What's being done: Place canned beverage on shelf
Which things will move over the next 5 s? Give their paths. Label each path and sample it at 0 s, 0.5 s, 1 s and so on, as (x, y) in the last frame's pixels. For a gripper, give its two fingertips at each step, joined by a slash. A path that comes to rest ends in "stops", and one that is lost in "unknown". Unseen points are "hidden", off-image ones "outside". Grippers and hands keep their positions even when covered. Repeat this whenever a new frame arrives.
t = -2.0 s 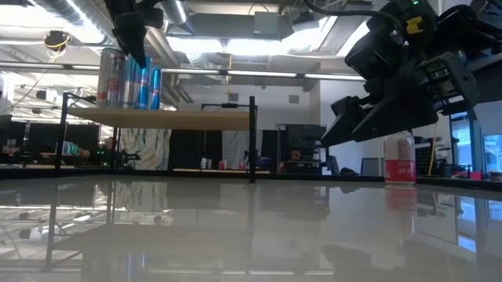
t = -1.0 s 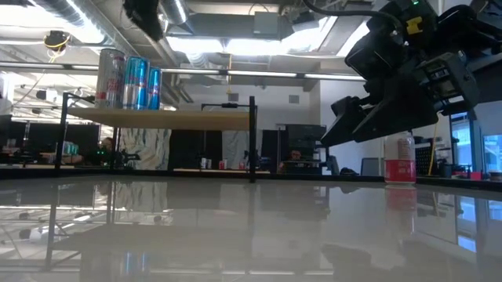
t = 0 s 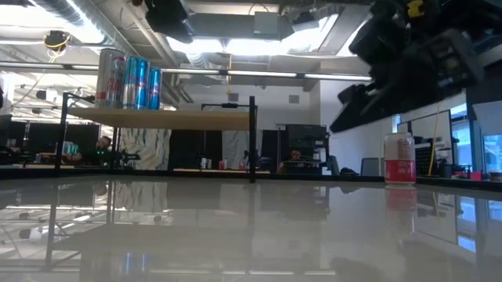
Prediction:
white and pink Spindrift can: (400, 158) (400, 158) (400, 158) (400, 158) (400, 158) (401, 159) (402, 159) (392, 158) (379, 156) (371, 154) (370, 151)
robot's left gripper: (192, 44)/(187, 21) (216, 79)/(208, 62) (212, 108)/(202, 97) (217, 106)/(206, 94) stops
robot's right gripper: (361, 121)/(332, 132) (360, 75)/(355, 82) (365, 80)/(378, 80) (370, 107)/(384, 108) (386, 134)/(400, 128) (387, 140)/(400, 133) (388, 146)/(400, 138) (379, 143)/(388, 137) (372, 140)/(373, 134) (369, 135)/(363, 129) (376, 126)/(359, 120)

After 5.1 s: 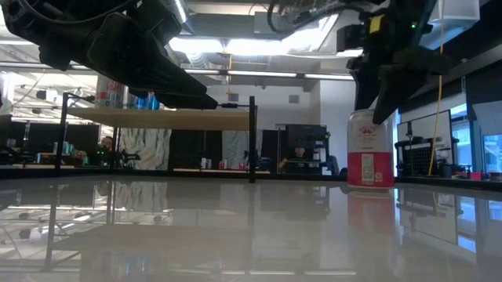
white and pink Spindrift can: (370, 150) (372, 150) (368, 151) (365, 151) (362, 152) (358, 153) stops
robot's right gripper: (377, 124)/(359, 118) (373, 87)/(367, 89) (379, 113)/(378, 113) (375, 119)/(376, 110) (380, 124)/(382, 112) (372, 128)/(374, 118) (376, 119)/(379, 106) (362, 117)/(366, 106) (357, 115)/(361, 105) (360, 123)/(362, 108) (374, 129)/(377, 110)

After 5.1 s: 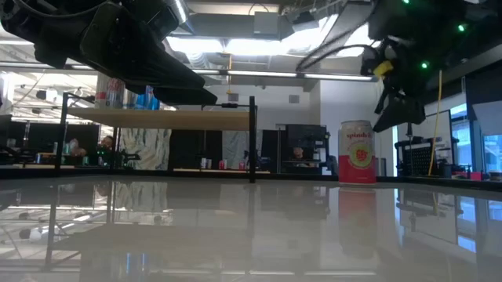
white and pink Spindrift can: (357, 154) (357, 154) (357, 154) (357, 154) (357, 154) (359, 154) (359, 154) (360, 154) (359, 154) (358, 154) (334, 133)
robot's right gripper: (374, 130)/(376, 112) (361, 107)/(359, 104) (351, 110)/(354, 107) (352, 110)/(353, 108) (349, 113)/(351, 116) (352, 130)/(353, 133) (353, 133)/(354, 135) (352, 133)/(354, 136) (355, 136)/(356, 139) (354, 138)/(355, 140) (334, 111)/(332, 117)

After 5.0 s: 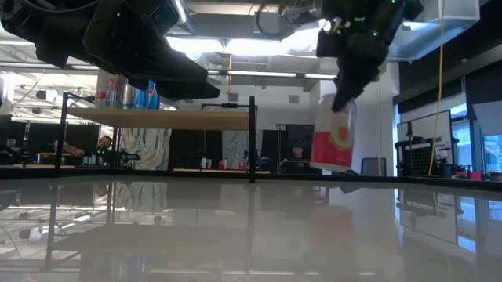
white and pink Spindrift can: (334, 133) (301, 128) (289, 142) (290, 147) stops
robot's left gripper: (219, 94)/(207, 78) (221, 90)/(210, 73) (221, 92)/(209, 74) (221, 91)/(209, 73) (223, 83)/(212, 63) (231, 79)/(234, 63) (240, 61)/(241, 33) (281, 75)/(296, 53) (296, 106)/(314, 91) (292, 120)/(309, 112) (291, 127)/(303, 123)
robot's right gripper: (334, 111)/(332, 117) (301, 100)/(301, 110) (287, 115)/(286, 124) (306, 87)/(301, 102) (353, 89)/(344, 102) (340, 94)/(340, 97) (338, 75)/(335, 79) (367, 36)/(357, 47) (379, 26)/(366, 42) (371, 38)/(359, 51) (370, 38)/(358, 51)

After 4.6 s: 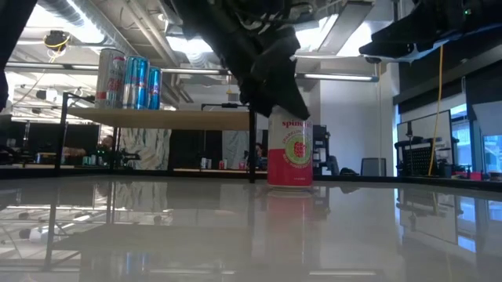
white and pink Spindrift can: (290, 147) (289, 147) (251, 67) (209, 45) (192, 71) (182, 88) (178, 94) stops
robot's left gripper: (290, 124)/(307, 117) (291, 126)/(302, 122) (259, 53)/(266, 42) (213, 30)/(220, 24) (197, 58)/(202, 54) (188, 79)/(192, 75) (183, 84)/(188, 81) (182, 85)/(188, 82) (181, 80)/(189, 80) (181, 74)/(188, 78) (175, 73)/(181, 80)
robot's right gripper: (370, 38)/(358, 52) (370, 38)/(358, 51) (370, 38)/(358, 51) (370, 37)/(358, 50) (367, 41)/(356, 53) (344, 53)/(336, 62) (338, 54)/(330, 62) stops

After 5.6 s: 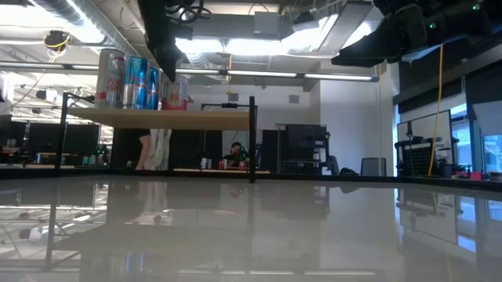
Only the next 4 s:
robot's left gripper: (167, 71)/(174, 81) (194, 56)/(200, 59) (228, 35)/(223, 12) (253, 41)/(233, 6) outside outside outside outside outside
robot's right gripper: (339, 54)/(331, 63) (339, 54)/(331, 63) (341, 46)/(331, 64) (371, 45)/(351, 74) outside/(447, 21) outside outside outside outside

